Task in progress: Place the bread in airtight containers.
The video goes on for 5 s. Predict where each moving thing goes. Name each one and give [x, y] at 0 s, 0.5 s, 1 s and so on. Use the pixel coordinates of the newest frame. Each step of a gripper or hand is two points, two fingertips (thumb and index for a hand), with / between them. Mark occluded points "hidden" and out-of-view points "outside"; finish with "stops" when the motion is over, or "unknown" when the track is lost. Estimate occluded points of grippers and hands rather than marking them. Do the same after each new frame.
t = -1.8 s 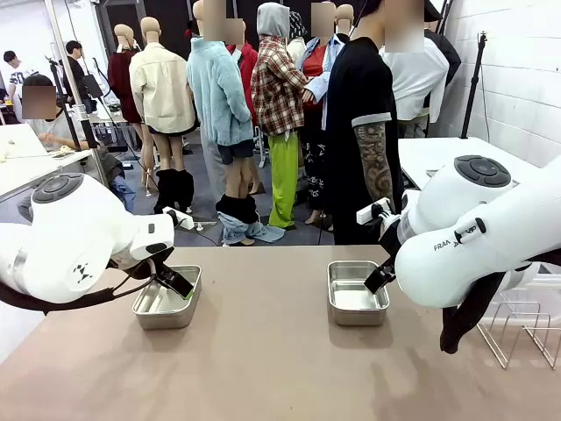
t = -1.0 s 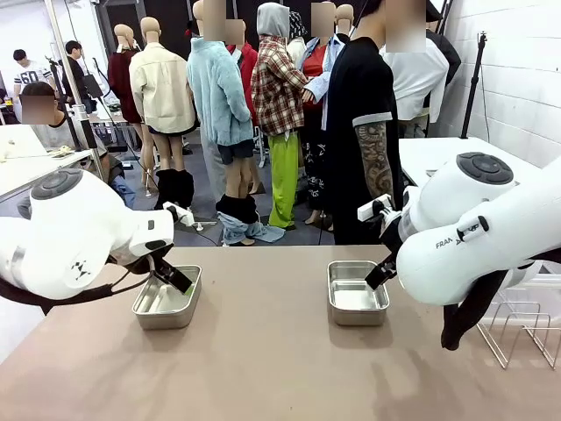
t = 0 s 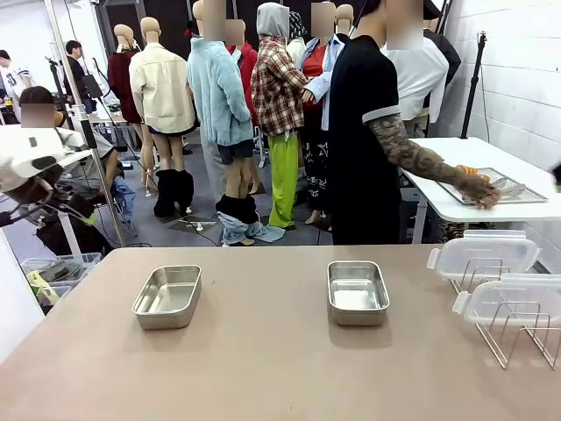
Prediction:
metal baking tray: [489, 186] [481, 185] [456, 176] [421, 169] [360, 184] [303, 195] [264, 201] [263, 206] [266, 212] [270, 215] [272, 215]
metal tongs: [498, 189] [491, 189] [452, 179] [400, 169] [324, 182] [266, 191] [228, 196] [227, 201] [231, 206] [235, 208] [237, 209]
croissant: [473, 177] [466, 174] [444, 166] [413, 160] [358, 177] [306, 188] [271, 194] [270, 199] [273, 205] [277, 208] [278, 209]
croissant: [464, 171] [459, 168] [449, 161] [431, 155] [386, 173] [341, 187] [308, 193] [306, 197] [309, 203] [314, 206] [313, 207]
hand on the left: [499, 192]/[493, 204] [492, 193]/[486, 204] [448, 177]/[442, 193] [386, 160]/[380, 181] [307, 171]/[296, 190] [248, 177]/[234, 193] [211, 178]/[196, 196] [208, 182]/[195, 201] [212, 185]/[199, 206] [217, 189]/[203, 208] [217, 190]/[205, 210]
hand on the right: outside [455, 149]/[452, 162] [452, 142]/[450, 155] [443, 135]/[443, 150] [411, 151]/[417, 169] [370, 180]/[380, 189] [340, 188]/[348, 196] [337, 191]/[345, 199] [341, 198]/[347, 206] [345, 201]/[352, 209] [345, 201]/[352, 210]
robot's left gripper: [93, 221]/[57, 210] [87, 226]/[51, 217] [78, 221]/[41, 213] stops

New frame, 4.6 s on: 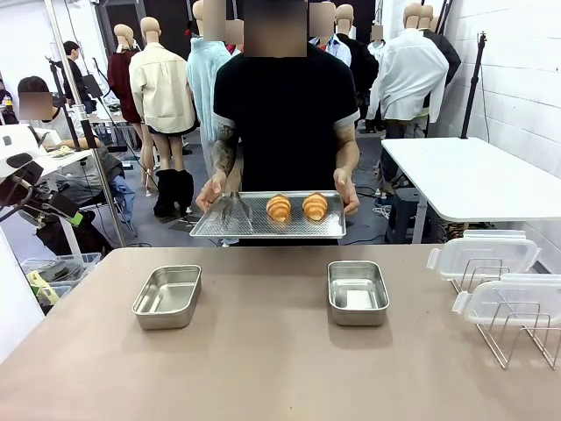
robot's left gripper: [79, 221]/[42, 214] [79, 221]/[42, 214] [118, 200]/[80, 188] [135, 238]/[97, 234] [140, 242]/[102, 241] [153, 266]/[117, 267] [165, 279]/[130, 282] [163, 288]/[128, 292] [163, 291]/[135, 296] [155, 296]/[142, 298] [149, 297]/[148, 297]
robot's right gripper: outside outside outside/[545, 149] [466, 193]/[425, 199] [459, 205]/[420, 212] [426, 242]/[390, 248] [393, 268]/[359, 270] [398, 283]/[363, 283] [393, 287]/[368, 287] [381, 290]/[375, 290] [380, 288]/[379, 288]

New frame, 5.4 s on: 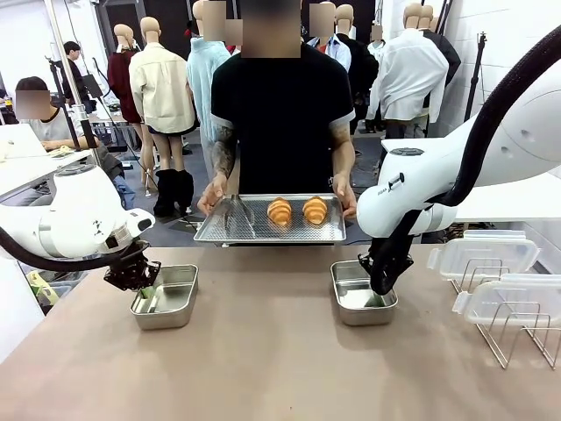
stainless steel container: [165, 296] [167, 293] [169, 290] [167, 273] [164, 264] stops
stainless steel container: [364, 293] [363, 291] [363, 288] [367, 266] [371, 250] stops
metal tongs: [238, 213] [238, 213] [238, 212] [237, 212] [237, 211] [237, 207] [236, 201] [241, 195] [253, 189] [275, 181] [304, 187]
croissant: [279, 211] [279, 211] [280, 211] [278, 210] [278, 209] [278, 209] [277, 209] [275, 208] [271, 207] [293, 198] [328, 208]
hand on the left: [219, 193]/[207, 212] [220, 193]/[207, 212] [220, 193]/[207, 212] [219, 193]/[206, 212] [221, 193]/[207, 210] [227, 193]/[212, 207] [236, 192]/[222, 201] [245, 187]/[231, 195] [253, 177]/[240, 185] [268, 165]/[255, 177] [295, 168]/[279, 183]
hand on the right: [346, 205]/[352, 214] [346, 206]/[351, 215] [345, 206]/[351, 216] [344, 206]/[350, 215] [343, 203]/[349, 213] [341, 204]/[348, 212] [339, 209]/[348, 213] [337, 212]/[347, 213] [335, 212]/[345, 214] [341, 210]/[350, 212] [346, 209]/[355, 210]
robot's left gripper: [150, 297]/[148, 297] [150, 297]/[148, 297] [151, 295]/[149, 295] [151, 264]/[149, 264] [146, 259]/[144, 259] stops
robot's right gripper: [380, 288]/[379, 288] [380, 288]/[379, 288] [380, 287]/[378, 287] [382, 258]/[381, 258] [391, 245]/[390, 245] stops

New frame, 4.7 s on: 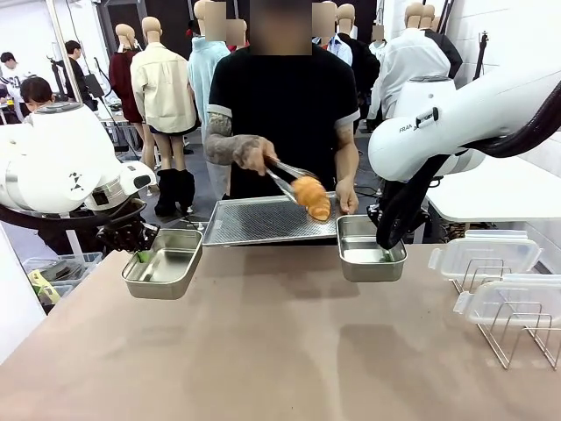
stainless steel container: [372, 248] [372, 248] [372, 248] [372, 248] [372, 248] [372, 248] [372, 248] [372, 248] [372, 248] [372, 248] [372, 268]
metal baking tray: [274, 219] [277, 221] [281, 222] [287, 220] [288, 218] [280, 216] [272, 214] [270, 213] [271, 211] stops
metal tongs: [286, 177] [316, 194] [334, 203] [297, 180] [265, 172] [243, 185] [220, 198] [229, 202] [237, 204] [243, 203] [241, 202]
croissant: [309, 192] [340, 218] [365, 240] [360, 245] [358, 247] [358, 247] [358, 247] [358, 247] [358, 247] [358, 247] [359, 268]
croissant: [318, 207] [321, 207] [325, 207] [330, 206] [329, 204] [317, 203] [306, 202] [306, 202] [309, 201] stops
hand on the left: [276, 160]/[262, 174] [308, 174]/[291, 189] [326, 181]/[307, 198] [289, 165]/[273, 182] [259, 161]/[244, 179] [239, 176]/[224, 195] [218, 190]/[204, 210] [229, 193]/[213, 208] [240, 195]/[222, 206] [248, 194]/[230, 206] [248, 193]/[229, 204]
hand on the right: [345, 209]/[353, 210] [347, 209]/[356, 210] [350, 209]/[360, 209] [357, 208]/[366, 206] [356, 206]/[365, 205] [344, 204]/[353, 206] [332, 203]/[340, 207] [333, 204]/[341, 208] [335, 204]/[343, 209] stops
robot's right gripper: [390, 245]/[388, 245] [390, 245]/[388, 245] [390, 245]/[388, 245] [390, 245]/[388, 245] [390, 245]/[388, 245] [390, 245]/[388, 245] [390, 245]/[388, 245] [390, 245]/[388, 245] [390, 245]/[388, 245] [390, 246]/[388, 246] [390, 266]/[389, 265]

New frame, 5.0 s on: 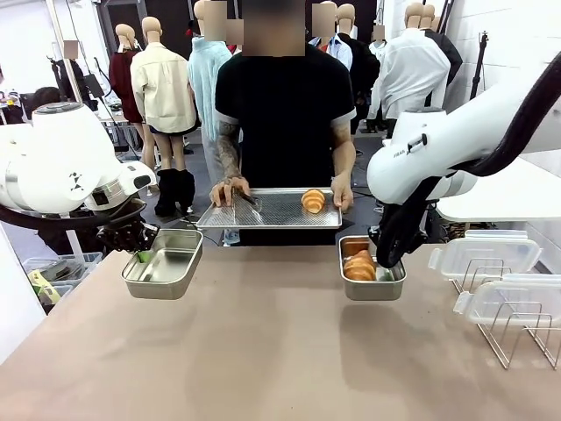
stainless steel container: [372, 268] [369, 282] [367, 290] stops
metal tongs: [241, 202] [240, 202] [239, 201] [239, 201] [240, 201] [240, 202] [240, 202] [239, 203] [239, 203] [239, 203] [266, 183]
croissant: [359, 268] [358, 282] [356, 289] stops
hand on the left: [248, 193]/[229, 204] [247, 193]/[228, 204] [246, 191]/[227, 203] [246, 191]/[228, 203] [247, 192]/[228, 203] [247, 193]/[228, 204] [247, 194]/[228, 205] [247, 194]/[228, 205] [247, 194]/[228, 205] [247, 194]/[228, 205] [267, 174]/[253, 188]
robot's right gripper: [390, 266]/[389, 265] [387, 280]/[386, 280] [384, 288]/[383, 288] [381, 288]/[380, 288] [381, 288]/[378, 288] [386, 282]/[368, 282] [399, 247]/[364, 252] [426, 205]/[386, 214] [460, 192]/[419, 200] [454, 193]/[413, 201] [456, 193]/[414, 201]

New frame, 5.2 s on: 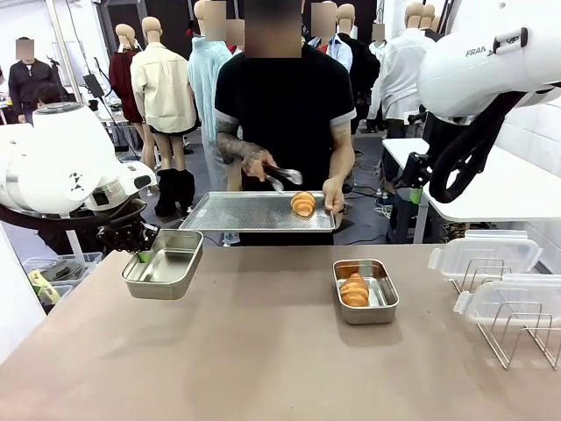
metal baking tray: [261, 211] [262, 217] [268, 214] [274, 212] [278, 212] [277, 210] [271, 209] [266, 209] [256, 210] [258, 210] [270, 207]
metal tongs: [277, 175] [278, 183] [231, 184] [182, 205] [176, 226] [204, 198] [227, 195] [229, 201] [223, 203] [225, 201] [235, 198]
croissant: [302, 203] [289, 201] [236, 201] [179, 230] [167, 265] [167, 267] stops
hand on the left: [275, 167]/[263, 181] [277, 172]/[261, 184] [236, 171]/[218, 178] [197, 191]/[172, 192] [194, 211]/[166, 217] [211, 187]/[193, 198] [230, 186]/[215, 199] [235, 193]/[217, 205] [229, 195]/[211, 206] [228, 192]/[210, 203] [233, 185]/[215, 197]
hand on the right: [329, 207]/[337, 212] [327, 207]/[336, 212] [334, 207]/[342, 211] [339, 205]/[347, 209] [341, 204]/[349, 208] [342, 203]/[350, 207] [336, 203]/[344, 207] [330, 203]/[338, 208] [323, 205]/[331, 211] [325, 206]/[333, 212] [336, 203]/[343, 210]

